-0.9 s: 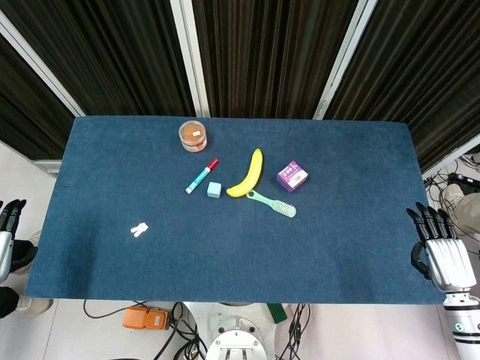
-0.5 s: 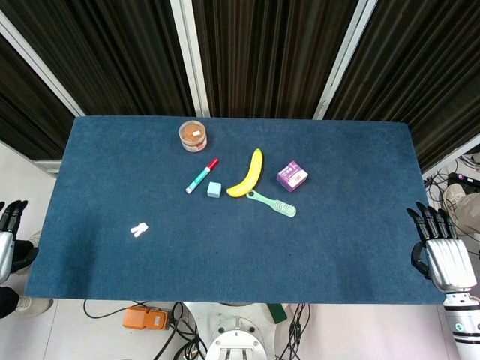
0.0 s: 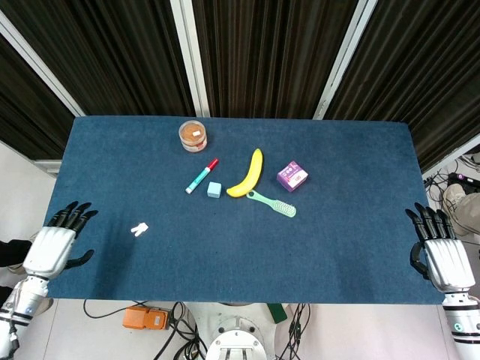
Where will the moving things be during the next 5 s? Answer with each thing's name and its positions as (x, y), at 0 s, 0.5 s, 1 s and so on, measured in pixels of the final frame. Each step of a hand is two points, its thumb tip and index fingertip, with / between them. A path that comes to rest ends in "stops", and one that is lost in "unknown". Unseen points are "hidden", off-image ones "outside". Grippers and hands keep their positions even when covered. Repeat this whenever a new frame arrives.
small silver metal keys: (139, 229) (139, 229) (139, 229) (139, 229) (139, 229) (139, 229) (139, 229) (139, 229) (140, 231) (139, 232) (136, 220)
left robot hand: (93, 250)/(97, 211) (126, 243)/(132, 213) (139, 232)/(146, 213) (141, 230)/(146, 215) (140, 229)/(144, 218) (143, 228)/(146, 221) (142, 227)/(143, 222) (142, 228)/(144, 224) (141, 229)/(143, 226) (139, 229)/(142, 226) (135, 216)/(138, 215)

